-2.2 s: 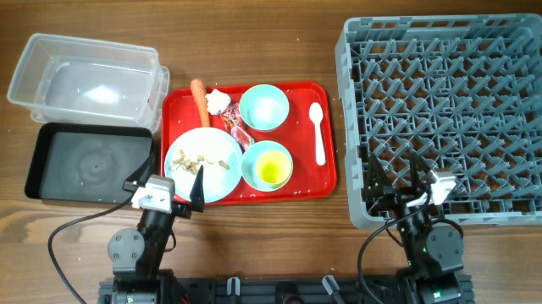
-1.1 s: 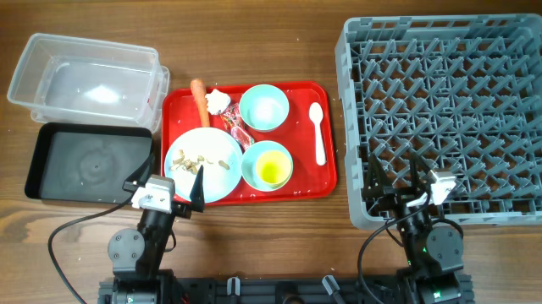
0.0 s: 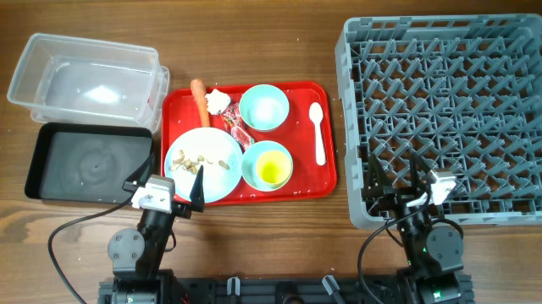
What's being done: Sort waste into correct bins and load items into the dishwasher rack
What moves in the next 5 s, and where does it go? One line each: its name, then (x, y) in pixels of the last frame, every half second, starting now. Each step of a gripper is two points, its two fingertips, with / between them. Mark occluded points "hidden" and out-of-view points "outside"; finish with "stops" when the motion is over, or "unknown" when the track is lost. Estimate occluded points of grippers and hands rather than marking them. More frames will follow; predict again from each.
yellow cup: (273, 167) (273, 167) (273, 167) (273, 167) (273, 167) (256, 142) (229, 100) (240, 103) (250, 106) (384, 95) (380, 142)
robot's left gripper: (154, 156)/(200, 167) (154, 156)/(200, 167) (169, 151)/(213, 171) (164, 121)/(204, 124) (226, 137)/(254, 136) (263, 161)/(264, 161) (220, 106)/(220, 106) (234, 111)/(234, 111) (238, 112)/(238, 104) (220, 107)/(238, 97) (218, 113)/(238, 101)
robot's right gripper: (372, 158)/(410, 156) (373, 158)/(410, 156) (371, 158)/(400, 157) (354, 110)/(394, 117) (339, 97)/(378, 106) (339, 93)/(378, 102) (307, 97)/(327, 85) (242, 131)/(243, 99) (255, 121)/(258, 103) (376, 107)/(402, 114) (368, 137)/(403, 148)

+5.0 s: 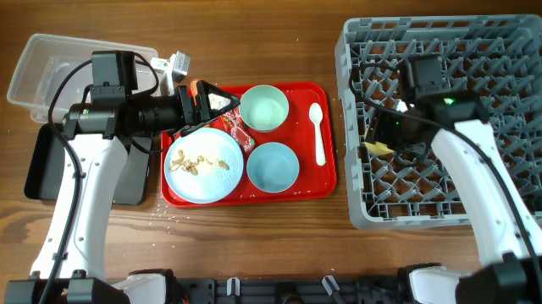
light blue bowl: (273, 167) (273, 167) (273, 167) (305, 139) (385, 93) (447, 58) (432, 68) (410, 77) (388, 86) (384, 88) (384, 88)
mint green bowl: (263, 108) (263, 108) (263, 108) (263, 108) (263, 108) (263, 108) (263, 108) (263, 108) (263, 108) (267, 117) (422, 67)
robot's left gripper: (218, 113)/(238, 101) (217, 112)/(237, 100) (117, 118)/(160, 95) (108, 116)/(152, 93) stops
robot's right gripper: (368, 137)/(403, 148) (335, 119)/(365, 122) (294, 166)/(308, 166) (336, 138)/(337, 138) (471, 64)/(472, 64) (463, 63)/(464, 63) (419, 92)/(445, 86) (323, 73)/(354, 68) (282, 101)/(304, 98) (286, 122)/(286, 122) (434, 51)/(434, 51)

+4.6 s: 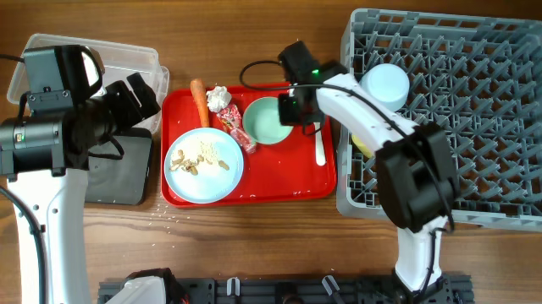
mint green bowl: (268, 120) (461, 53) (522, 71) (493, 70) (482, 69) stops
white plastic spoon: (318, 133) (318, 133) (318, 133) (318, 133) (318, 133) (319, 134) (315, 136) (354, 95) hidden hidden hidden
robot's right gripper: (295, 120)/(295, 120) (477, 57)/(478, 57) (529, 76)/(530, 76) (442, 73)/(477, 71) (293, 133)/(312, 129) (304, 139)/(321, 136) (309, 134)/(320, 132) (360, 74)/(361, 74) (340, 88)/(358, 87) (269, 118)/(294, 108) (382, 161)/(441, 140)

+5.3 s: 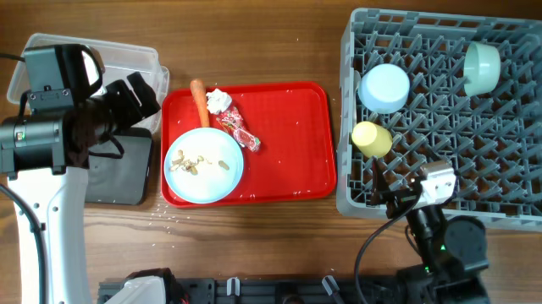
crumpled white napkin: (218, 101) (218, 101) (218, 101) hidden (141, 82) (141, 81) (141, 80) hidden hidden (141, 80) (141, 80)
red candy wrapper: (239, 130) (239, 130) (238, 131) (239, 134) (242, 139) (237, 131) (229, 121) hidden hidden (110, 100) (110, 100)
orange carrot: (201, 104) (201, 104) (201, 104) (201, 104) (201, 104) (201, 104) (201, 104) (201, 104) (201, 104) (178, 128) (128, 179)
robot's left gripper: (108, 116)/(153, 93) (108, 116)/(153, 93) (181, 95)/(221, 80) (228, 106)/(228, 106) (113, 69)/(122, 63) (229, 121)/(254, 119) (246, 127)/(246, 127) (97, 90)/(116, 73) (190, 107)/(213, 100) (174, 79)/(182, 77) (101, 194)/(111, 166)

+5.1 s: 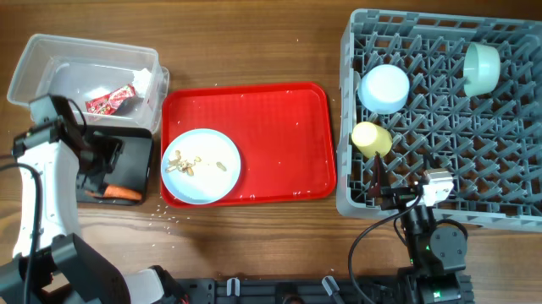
light blue plate: (201, 166) (200, 166) (198, 164) (191, 163) (160, 157) (129, 152) (156, 125) (269, 68) (358, 76) (371, 86) (371, 86)
rice and peanut scraps: (195, 162) (194, 161) (192, 159) (186, 158) (157, 160) (128, 161) (110, 162) stops
robot's left gripper: (109, 184)/(122, 155) (242, 166)/(249, 166) (235, 166)/(247, 167) (235, 173)/(238, 173) (235, 140)/(235, 140) (155, 121)/(155, 121) (85, 132)/(85, 132) (270, 65)/(270, 65) (365, 58)/(370, 55) (232, 101)/(269, 95) (128, 133)/(177, 132)

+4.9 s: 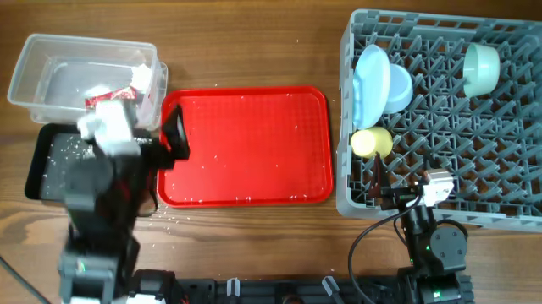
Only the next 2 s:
robot's left gripper: (126, 108)/(179, 105) (147, 160)/(190, 161) stops

